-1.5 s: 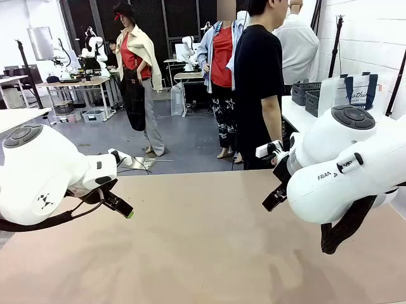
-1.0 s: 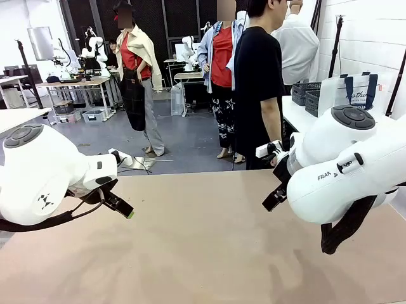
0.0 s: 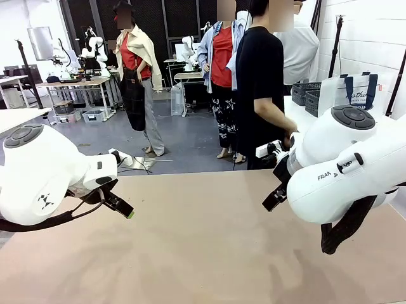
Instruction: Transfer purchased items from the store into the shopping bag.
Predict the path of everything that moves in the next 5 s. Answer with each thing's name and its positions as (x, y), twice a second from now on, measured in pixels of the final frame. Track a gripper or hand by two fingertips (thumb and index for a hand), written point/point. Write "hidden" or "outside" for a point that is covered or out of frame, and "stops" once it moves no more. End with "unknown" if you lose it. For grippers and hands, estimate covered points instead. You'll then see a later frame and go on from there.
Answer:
translucent shopping bag with navy handles: (352, 103) (351, 103) (351, 103) (334, 103) (305, 105) (257, 122) (229, 146) (215, 170) (213, 183) (213, 187) (213, 187)
hand on the left: (303, 133)/(305, 142) (315, 121)/(322, 128) (327, 109)/(338, 115) (307, 106)/(316, 108) (273, 107)/(283, 108) (232, 123)/(239, 132) (211, 137)/(213, 149) (203, 152)/(202, 167) (200, 162)/(198, 179) (196, 161)/(193, 175) (194, 156)/(190, 165)
hand on the right: outside outside outside (303, 99)/(308, 105) outside outside (237, 154)/(242, 170) (237, 171)/(241, 189) (237, 185)/(241, 204) (249, 175)/(253, 190) (269, 155)/(272, 165)

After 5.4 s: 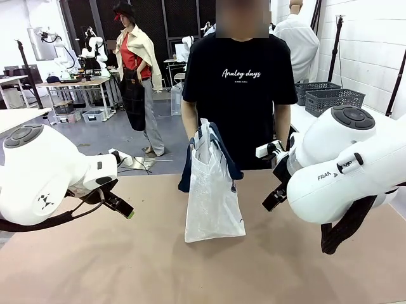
dark gray plastic basket: (334, 103) (334, 103) (334, 103) hidden hidden hidden (334, 103) (336, 99) (342, 89) (342, 96) (333, 113)
yellow tape measure: hidden hidden hidden hidden hidden hidden hidden hidden hidden (362, 101) (351, 121)
hand on the left: (199, 156)/(195, 166) (202, 155)/(200, 167) (210, 154)/(208, 166) (272, 158)/(266, 167) (290, 138)/(290, 145) (307, 119)/(314, 124) (322, 103)/(332, 107) (324, 97)/(334, 101) (326, 89)/(335, 94) (321, 90)/(331, 96) (304, 97)/(311, 109)
hand on the right: (277, 156)/(280, 166) (259, 143)/(261, 153) outside outside outside outside (308, 103)/(313, 108) (308, 102)/(313, 106) outside outside outside
robot's left gripper: (131, 216)/(111, 204) (131, 216)/(111, 204) (138, 216)/(118, 204) (149, 184)/(127, 177) (172, 148)/(148, 142) (176, 146)/(153, 141) (191, 141)/(166, 140) (200, 150)/(176, 150) (202, 143)/(178, 145) (201, 139)/(177, 141) (198, 139)/(174, 142)
robot's right gripper: (288, 194)/(267, 209) (288, 194)/(267, 209) (286, 191)/(264, 205) (278, 160)/(253, 170) (262, 121)/(234, 129) (261, 124)/(233, 130) (248, 124)/(218, 124) (234, 130)/(206, 130) (233, 138)/(204, 138) (231, 131)/(202, 131) (230, 126)/(201, 126)

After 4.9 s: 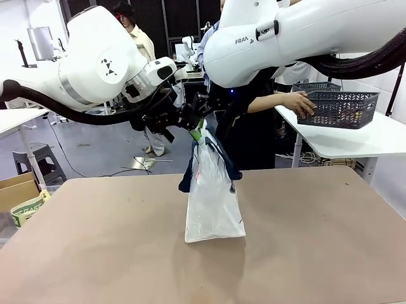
translucent shopping bag with navy handles: (213, 187) (212, 187) (211, 187) (211, 187) (212, 187) (212, 187) (212, 187) (211, 186) (201, 183) (202, 183) (204, 184)
dark gray plastic basket: (336, 109) (322, 130) (317, 155) (318, 178) (320, 190) (320, 193) stops
brown spiral notebook: hidden (314, 139) (306, 166) (303, 185) (304, 195) (304, 199) (304, 199) (303, 197) (302, 188) (306, 171) (308, 132)
black power adapter with cable: hidden (320, 134) (318, 154) (319, 173) (322, 185) (322, 189) (322, 189) (323, 188) (326, 188) (327, 191) (319, 192)
yellow and black screwdriver: hidden hidden hidden (302, 187) (302, 192) (302, 195) (302, 195) (302, 195) hidden hidden (297, 196)
yellow tape measure: (355, 116) (335, 144) (325, 171) (322, 198) (325, 214) (325, 219) (325, 219) (326, 218) (332, 217) (340, 219) (342, 220)
marker with blue cap: hidden hidden hidden (297, 199) (299, 215) (299, 219) (299, 219) (299, 219) (299, 219) (299, 219) (303, 221)
hand on the left: (306, 94)/(317, 106) (294, 106)/(289, 122) (281, 126)/(279, 142) (274, 143)/(274, 160) (275, 154)/(274, 172) (288, 160)/(285, 173) (298, 173)/(292, 183) (298, 187)/(292, 196) (299, 171)/(296, 179) (289, 134)/(296, 139) (284, 105)/(286, 114)
hand on the right: outside (284, 106)/(296, 114) (291, 123)/(300, 134) (297, 138)/(305, 150) (297, 147)/(307, 159) (300, 141)/(312, 150) (301, 134)/(315, 141) (302, 133)/(316, 138) (307, 133)/(322, 138) (313, 141)/(325, 148) (323, 192)/(332, 197)
robot's left gripper: (198, 139)/(174, 141) (200, 144)/(176, 147) (201, 148)/(177, 150) (202, 152)/(178, 154) (201, 152)/(178, 154) (201, 152)/(177, 153) (199, 152)/(179, 152) (194, 154)/(185, 153) (173, 148)/(172, 148) (165, 151)/(165, 151) (162, 155)/(162, 155)
robot's right gripper: (230, 125)/(200, 125) (233, 131)/(205, 132) (236, 134)/(208, 134) (240, 144)/(212, 144) (234, 128)/(206, 128) (232, 132)/(204, 131) (227, 142)/(205, 141) (221, 148)/(213, 147) (232, 148)/(231, 148) (244, 152)/(244, 152) (247, 148)/(246, 148)

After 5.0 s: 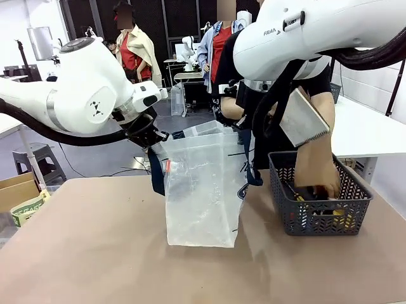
brown spiral notebook: (308, 132) (305, 123) (302, 125) (300, 127) (295, 126) (285, 118) (253, 98) (224, 95) (205, 107) (202, 129) (206, 175)
black power adapter with cable: (319, 192) (318, 193) (318, 191) (318, 190) (318, 180) (318, 158) hidden hidden hidden hidden hidden
hand on the left: (284, 105)/(286, 114) (279, 103)/(282, 113) (277, 103)/(280, 113) (276, 103)/(279, 113) (272, 102)/(276, 111) (263, 98)/(269, 106) (236, 98)/(240, 106) (213, 94)/(212, 106) (200, 86)/(194, 94) (200, 104)/(191, 109) (199, 132)/(190, 137)
hand on the right: (323, 192)/(332, 197) (310, 196)/(326, 199) (310, 191)/(327, 195) (311, 186)/(328, 191) (313, 174)/(327, 181) (315, 150)/(323, 161) (288, 119)/(289, 129) (265, 105)/(261, 113) outside outside outside
robot's left gripper: (162, 155)/(162, 155) (167, 155)/(166, 155) (164, 160)/(164, 160) (166, 158)/(165, 158) (166, 158)/(165, 158) (166, 158)/(165, 158) (167, 152)/(167, 152) (169, 151)/(169, 151) (171, 150)/(171, 150) (172, 153)/(172, 153) (172, 153)/(172, 153)

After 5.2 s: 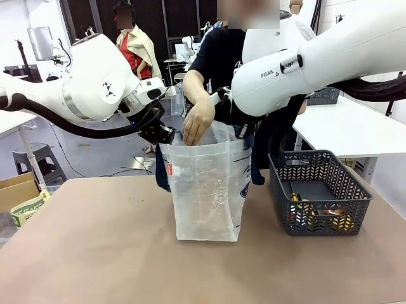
black power adapter with cable: hidden (202, 103) (202, 157) (214, 218) stops
yellow and black screwdriver: (294, 197) (294, 197) (294, 197) (294, 197) (294, 197) (294, 198) (295, 200) (297, 197) (299, 179) (233, 106) (205, 117)
white pen: (303, 214) (303, 214) (303, 214) (303, 214) (303, 214) (303, 214) (305, 207) (295, 195) (292, 172) (231, 106) (200, 113)
yellow tape measure: (342, 220) (342, 220) (342, 220) (342, 220) (342, 220) (342, 220) (342, 220) (341, 220) (334, 208) (298, 135) (270, 121)
hand on the left: (196, 142)/(188, 145) (190, 92)/(183, 99) (190, 92)/(187, 101) (210, 107)/(208, 115) (251, 127)/(252, 135) (295, 181)/(288, 190) (304, 196)/(296, 204) (301, 190)/(291, 196) (299, 165)/(289, 176) (235, 105)/(233, 114) (209, 109)/(202, 119)
hand on the right: outside (204, 89)/(207, 99) (195, 132)/(207, 144) (208, 132)/(212, 142) (267, 126)/(270, 135) (306, 186)/(323, 193) (313, 200)/(331, 210) (318, 204)/(335, 215) (317, 200)/(336, 206) (301, 128)/(300, 146) (272, 116)/(268, 131)

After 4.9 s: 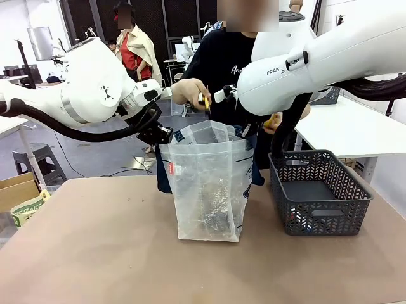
yellow and black screwdriver: (206, 103) (205, 172) (199, 210) (192, 218) (188, 222) stops
white pen: (200, 99) (200, 168) (198, 220) (197, 224) stops
yellow tape measure: (270, 121) hidden hidden hidden (202, 200) (204, 205) stops
marker with blue cap: (303, 221) (303, 221) (303, 221) (303, 221) (303, 221) (303, 221) (303, 220) (304, 216) (284, 165) (227, 114) (193, 131)
marker with red cap: (292, 215) (292, 215) (292, 215) (292, 215) (292, 215) (292, 215) (296, 215) (312, 212) (317, 173) (252, 120) (209, 130)
hand on the left: (209, 98)/(202, 108) (208, 153)/(200, 161) (206, 153)/(197, 160) (193, 103)/(194, 114) (209, 86)/(214, 97) (291, 139)/(286, 151) (309, 198)/(301, 206) (308, 202)/(302, 210) (290, 159)/(285, 170) (232, 111)/(224, 123) (198, 126)/(187, 138)
hand on the right: (272, 116)/(268, 131) outside (228, 102)/(229, 113) (203, 114)/(206, 129) (222, 121)/(226, 135) (305, 173)/(320, 181) (315, 197)/(332, 205) (316, 203)/(329, 209) (312, 170)/(321, 179) (247, 116)/(252, 127) (204, 125)/(213, 137)

